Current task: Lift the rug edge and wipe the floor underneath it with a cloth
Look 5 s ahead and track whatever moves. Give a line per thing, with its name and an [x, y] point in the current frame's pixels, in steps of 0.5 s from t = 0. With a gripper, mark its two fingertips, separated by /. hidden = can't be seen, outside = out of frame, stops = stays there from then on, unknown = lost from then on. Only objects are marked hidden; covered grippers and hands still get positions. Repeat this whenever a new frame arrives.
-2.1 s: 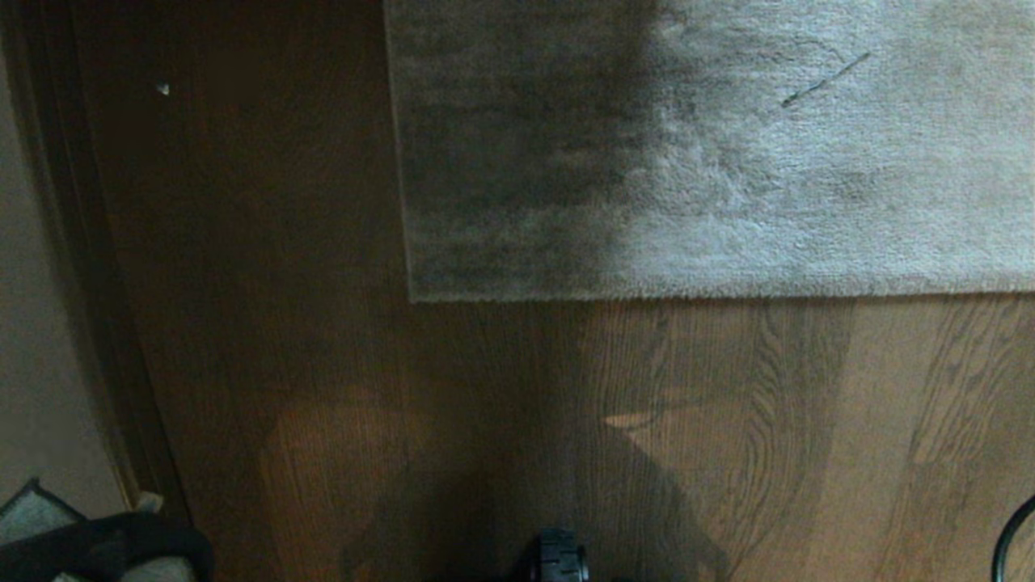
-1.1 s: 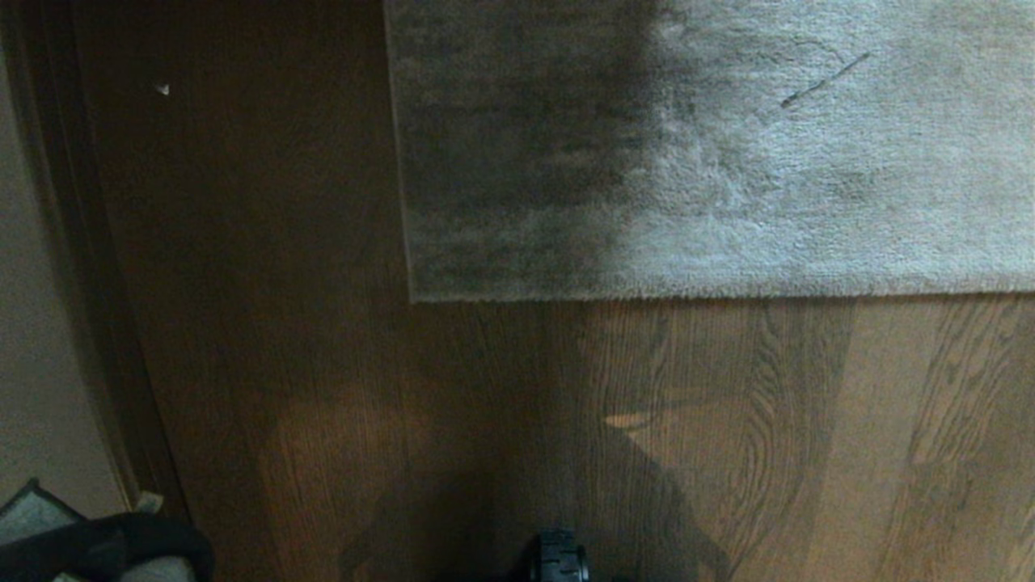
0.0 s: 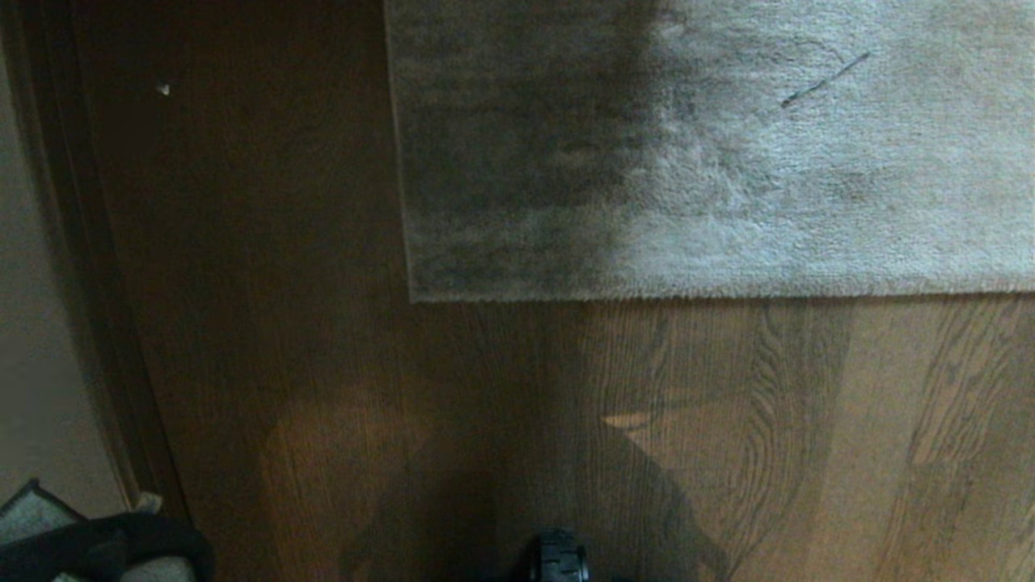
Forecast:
grey and dark green cloth: [94, 551] [94, 551] [94, 551] [94, 551] [94, 551] [94, 551] [94, 551] [95, 552] [103, 554] [135, 542] [184, 489]
robot's left gripper: outside outside outside outside outside outside outside outside outside outside [172, 493]/[177, 494]

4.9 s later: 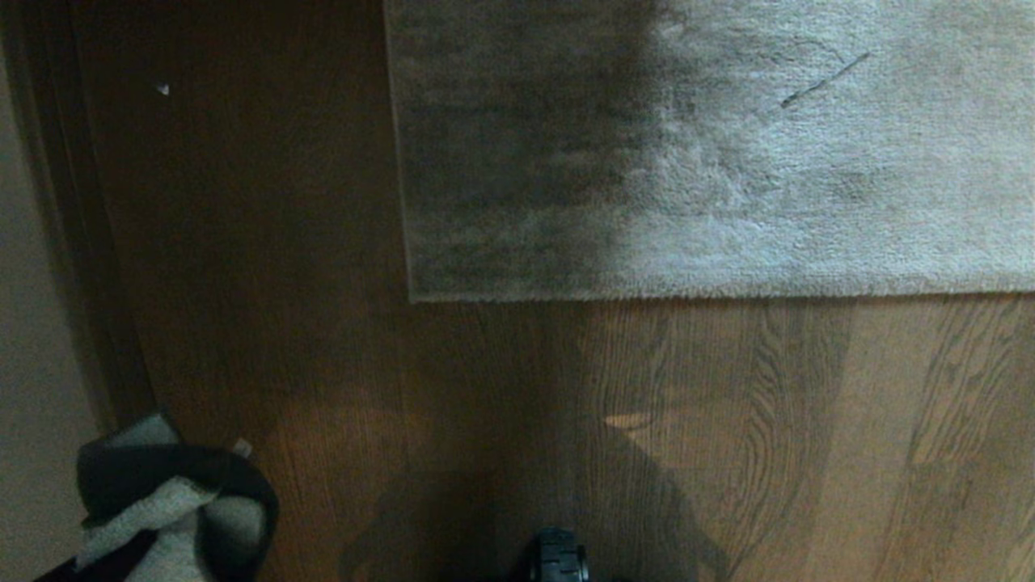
grey and dark green cloth: [176, 511] [205, 429] [225, 336] [235, 326] [238, 317] [235, 313] stops
robot's left gripper: [155, 523]/[160, 524] [194, 430]/[199, 430] [216, 339]/[220, 339] [227, 332]/[231, 331] [230, 321]/[234, 321] [225, 318]/[239, 316] [206, 321]/[262, 317] [193, 327]/[267, 320] [178, 348]/[260, 340] [159, 363]/[250, 354] [143, 376]/[238, 366]

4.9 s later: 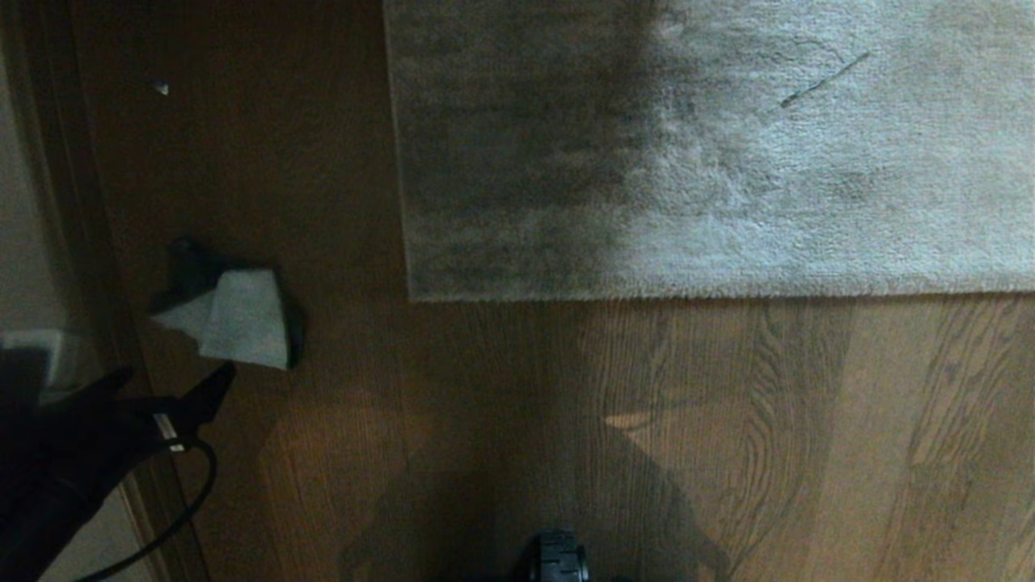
robot's left gripper: [144, 373]/[239, 363] [130, 386]/[229, 375] [141, 371]/[190, 367] [142, 370]/[145, 370] [114, 465]/[116, 464] [116, 578]/[119, 578] outside outside stops

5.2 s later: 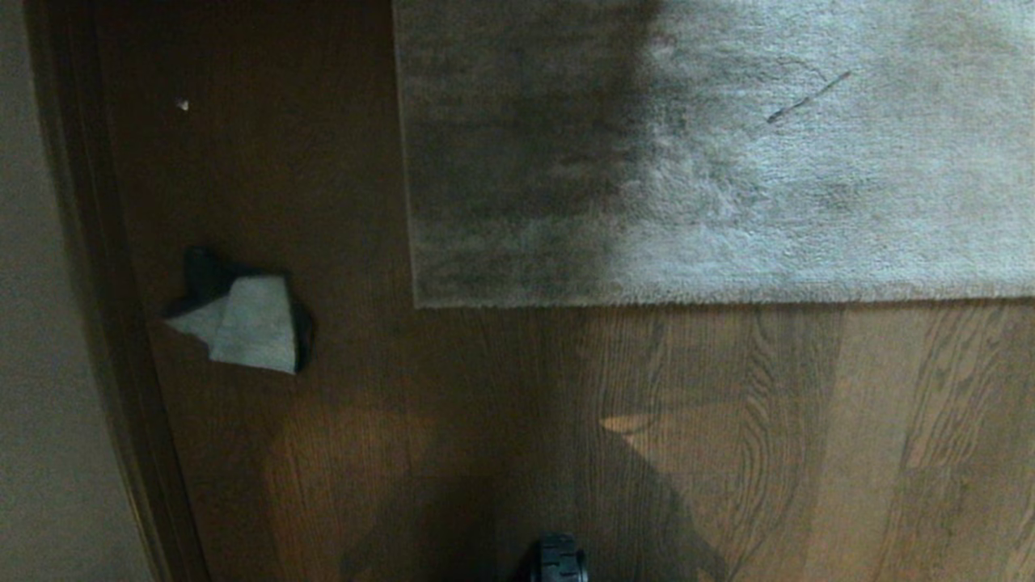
grey and dark green cloth: [241, 315] [266, 332] [287, 349] [304, 367] [316, 385] [327, 404] [336, 425] [342, 447] [346, 469] [350, 491] [352, 513]

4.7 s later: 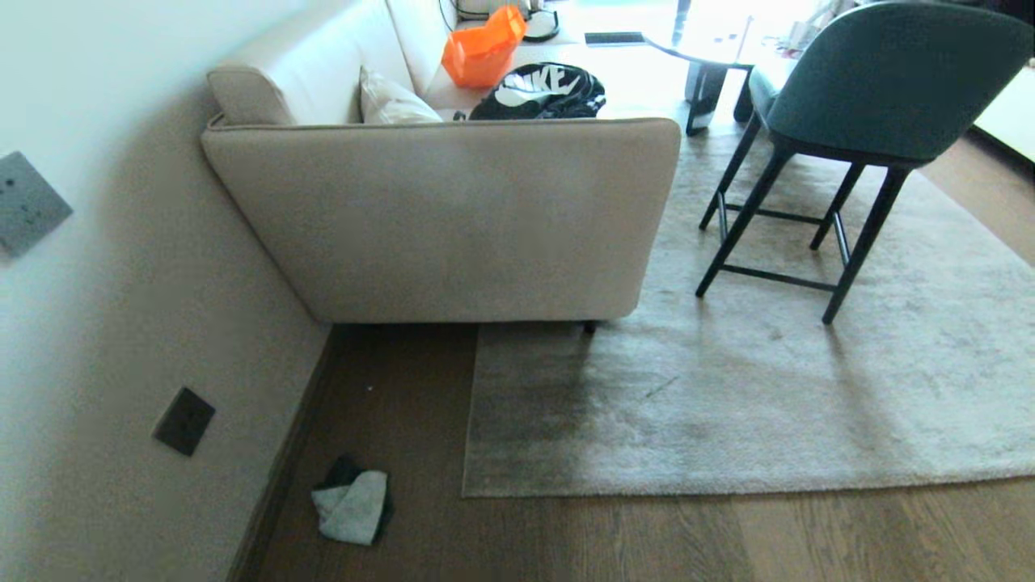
grey and dark green cloth: [351, 503] [353, 521] [354, 540] stops

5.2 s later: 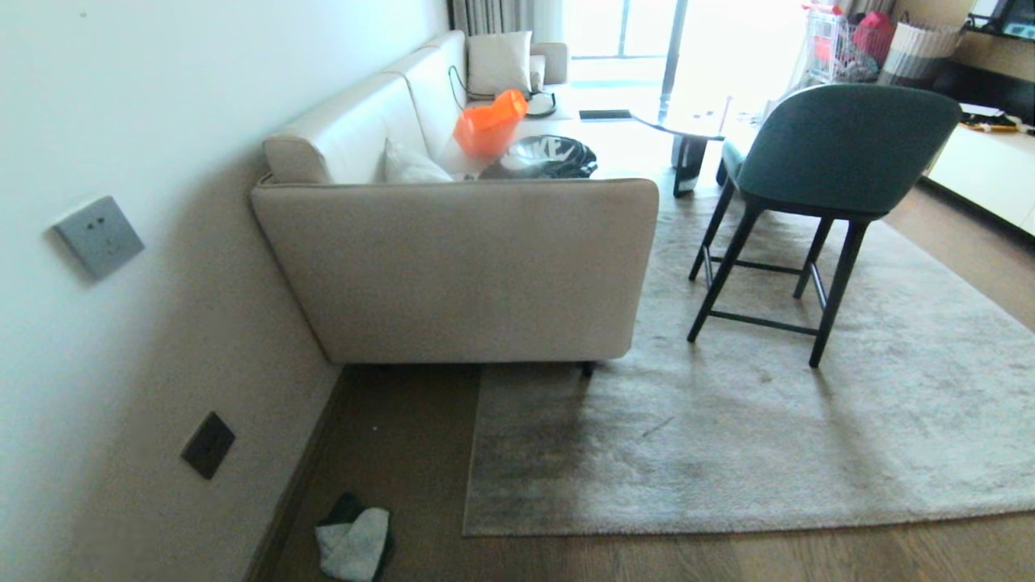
grey and dark green cloth: [354, 542] [359, 546] [367, 555] [374, 561] [380, 566] [385, 570] stops

